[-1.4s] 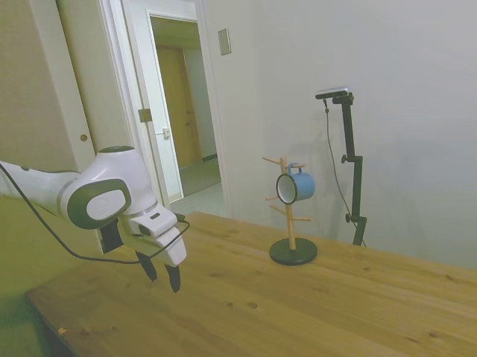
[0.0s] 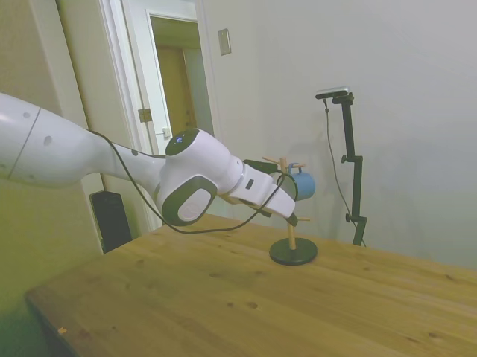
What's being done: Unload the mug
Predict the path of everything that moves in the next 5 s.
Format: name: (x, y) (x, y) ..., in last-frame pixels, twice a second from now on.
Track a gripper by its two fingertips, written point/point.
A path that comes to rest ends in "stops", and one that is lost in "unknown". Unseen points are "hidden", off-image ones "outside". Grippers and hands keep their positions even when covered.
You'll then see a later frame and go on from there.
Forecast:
blue mug: (296, 186) (296, 186) (296, 186) (296, 186) (297, 186) (298, 185) (299, 185) (299, 186) (299, 185) (286, 188) (248, 205)
gripper: (293, 224)/(269, 216) (318, 201)/(295, 196) (312, 193)/(290, 189) (320, 193)/(299, 190) (320, 193)/(304, 190) (314, 191)/(306, 190) (310, 190)/(310, 190) (310, 186)/(310, 186) (312, 187)/(312, 187) (321, 185)/(321, 185) (265, 203)/(265, 203)

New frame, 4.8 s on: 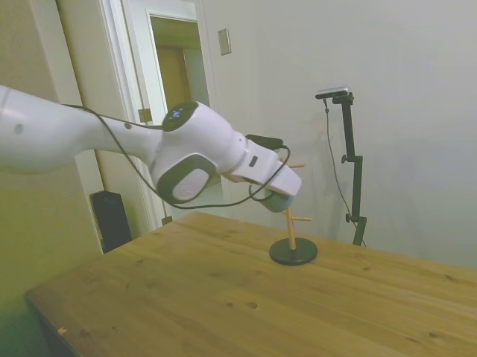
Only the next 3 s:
blue mug: (272, 193) (219, 234) (212, 274) (214, 286) (214, 292) (215, 295) (215, 296)
gripper: (294, 196)/(294, 196) (229, 234)/(229, 234) (228, 282)/(228, 282) (231, 298)/(231, 298) (229, 298)/(229, 298) (229, 301)/(229, 301) (233, 302)/(224, 298)

